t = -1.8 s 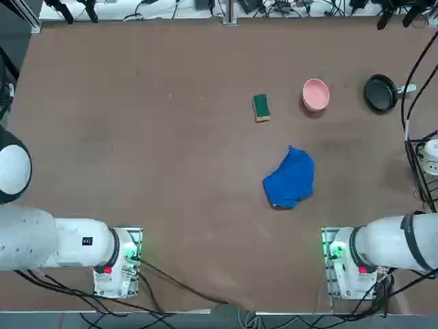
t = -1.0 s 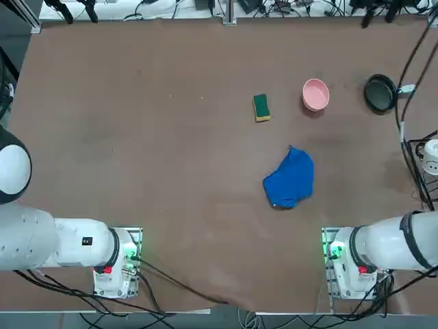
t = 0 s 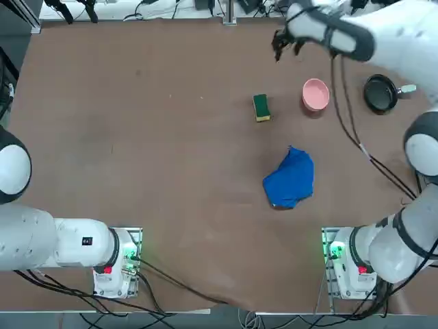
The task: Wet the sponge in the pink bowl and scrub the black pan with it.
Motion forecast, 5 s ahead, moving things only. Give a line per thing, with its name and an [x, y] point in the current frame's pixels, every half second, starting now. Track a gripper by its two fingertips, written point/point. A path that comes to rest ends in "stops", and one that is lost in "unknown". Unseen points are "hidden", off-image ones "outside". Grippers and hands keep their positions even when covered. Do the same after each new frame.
right gripper: [277, 60]/[296, 54] [253, 88]/[272, 84] [253, 103]/[272, 99] [253, 107]/[272, 104] [254, 108]/[272, 106] [254, 110]/[272, 108] stops

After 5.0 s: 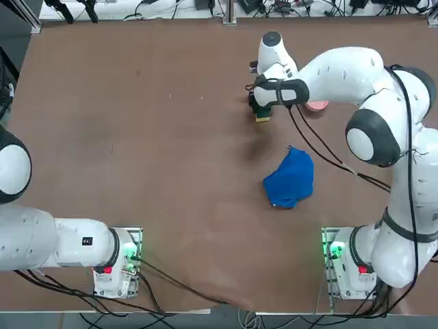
green and yellow sponge: [261, 108] [261, 108] [261, 108] [263, 104] [278, 96] [298, 85] [315, 90] [319, 96] [322, 99] [319, 97] [318, 97]
right gripper: [253, 112]/[271, 110] [254, 113]/[270, 111] [257, 113]/[266, 112] [258, 109]/[267, 107] [274, 100]/[283, 99] [295, 90]/[302, 90] [311, 96]/[318, 95] [315, 101]/[323, 99] [318, 104]/[325, 101] [316, 101]/[323, 99] [314, 101]/[321, 99]

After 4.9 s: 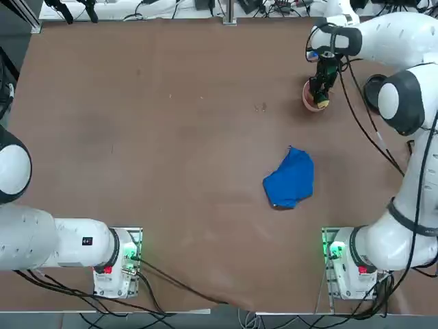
green and yellow sponge: [318, 97] [317, 98] [315, 98] [313, 98] [316, 98] [318, 97] [317, 95] [315, 97] [315, 99] [316, 96] [321, 87]
right gripper: [315, 101]/[322, 99] [313, 102]/[320, 99] [311, 102]/[318, 100] [309, 102]/[317, 100] [312, 102]/[319, 100] [314, 101]/[321, 98] [312, 100]/[320, 97] [311, 102]/[319, 99] [311, 103]/[319, 100] [312, 101]/[319, 98] [317, 92]/[325, 89]

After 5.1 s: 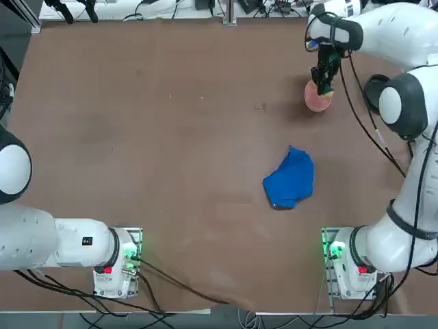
green and yellow sponge: [322, 84] [346, 80] [365, 80] [377, 85] [381, 95] [385, 96] [388, 96] [385, 93] [382, 94] [382, 99] [385, 99]
right gripper: [319, 90]/[326, 87] [342, 84]/[349, 82] [361, 84]/[368, 81] [373, 88]/[379, 85] [378, 97]/[384, 93] [382, 98]/[387, 94] [384, 98]/[390, 94] [382, 95]/[388, 91] [378, 96]/[384, 92] [379, 101]/[385, 97] [383, 101]/[388, 97]

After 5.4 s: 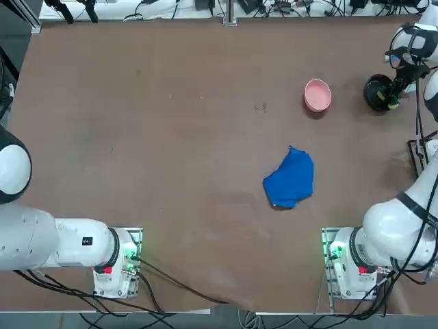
green and yellow sponge: [388, 99] [386, 94] [378, 95] [378, 99] [386, 102] [388, 98] [383, 94] [377, 89] [379, 92] [384, 90] [392, 69]
right gripper: [385, 101]/[391, 97] [383, 97]/[388, 93] [375, 96]/[381, 92] [375, 100]/[381, 96] [384, 104]/[389, 99] [385, 100]/[391, 96] [380, 96]/[385, 92] [374, 91]/[380, 87] [376, 93]/[382, 89] [381, 93]/[387, 88] [388, 75]/[394, 71]

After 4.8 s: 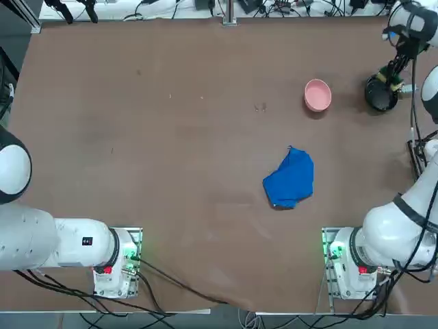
green and yellow sponge: [389, 80] [385, 64] [354, 65] [324, 67] [294, 73] [273, 89] [271, 98] [269, 100] [267, 101] stops
right gripper: [387, 84]/[392, 80] [381, 71]/[387, 67] [350, 72]/[357, 69] [319, 73]/[327, 71] [290, 78]/[298, 77] [268, 93]/[277, 93] [266, 103]/[275, 102] [264, 104]/[273, 103] [262, 106]/[271, 105] [261, 107]/[270, 106] [259, 108]/[271, 106]

